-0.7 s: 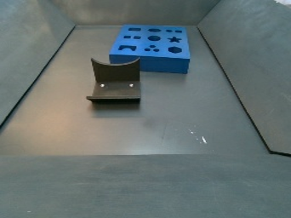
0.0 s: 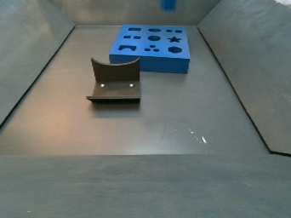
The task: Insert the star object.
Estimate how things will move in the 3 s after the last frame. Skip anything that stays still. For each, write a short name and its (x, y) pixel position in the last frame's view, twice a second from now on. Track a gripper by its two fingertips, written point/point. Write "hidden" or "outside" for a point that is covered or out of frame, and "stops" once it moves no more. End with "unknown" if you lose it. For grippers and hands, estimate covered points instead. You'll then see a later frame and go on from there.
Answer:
blue star-shaped peg: (169, 4) (178, 16) (176, 23) (178, 24) (178, 29) (177, 33) (175, 33)
robot gripper: outside (172, 8)/(184, 9) (172, 15)/(182, 17) (174, 17)/(185, 19) (174, 23)/(185, 25) (173, 29)/(184, 31) (171, 29)/(182, 32)

